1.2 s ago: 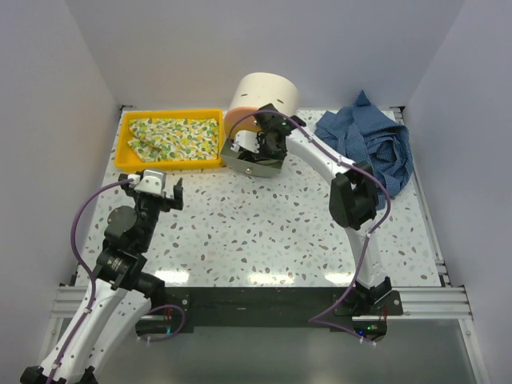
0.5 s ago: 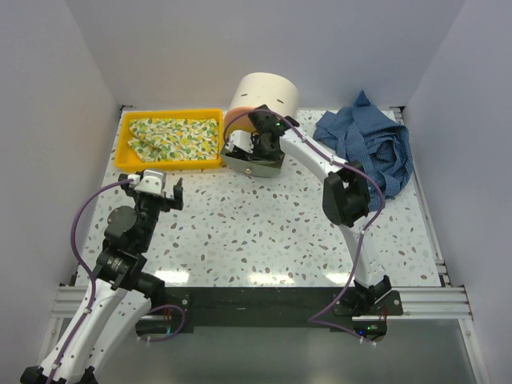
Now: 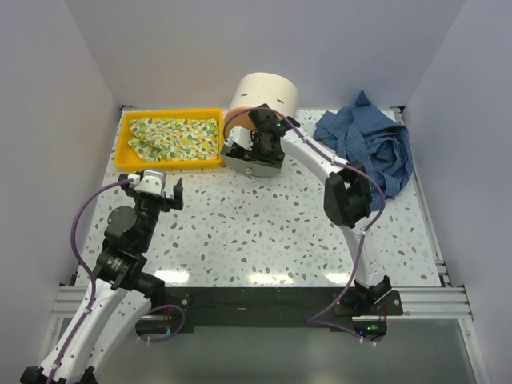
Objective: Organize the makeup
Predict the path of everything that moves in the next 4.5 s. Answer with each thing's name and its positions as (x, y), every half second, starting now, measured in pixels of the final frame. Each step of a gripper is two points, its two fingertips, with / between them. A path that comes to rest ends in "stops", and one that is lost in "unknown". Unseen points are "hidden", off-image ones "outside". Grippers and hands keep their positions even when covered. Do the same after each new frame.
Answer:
grey drawer with metal knob: (252, 160) (252, 160) (253, 157) (254, 153) (256, 149) stops
robot's left gripper: (147, 170)/(181, 178) (147, 170)/(181, 178) (147, 170)/(180, 178) (146, 170)/(180, 178) (146, 170)/(180, 178) (146, 170)/(180, 178) (148, 170)/(181, 178) (159, 163)/(190, 168) (160, 126)/(192, 129) (156, 127)/(189, 131)
robot's right gripper: (266, 160)/(268, 151) (261, 155)/(262, 148) (249, 185)/(249, 183) (255, 185)/(255, 184) (255, 173)/(260, 154) (258, 174)/(264, 151) (264, 170)/(273, 143) (341, 141)/(371, 126) (383, 137)/(420, 136) (403, 132)/(444, 136)

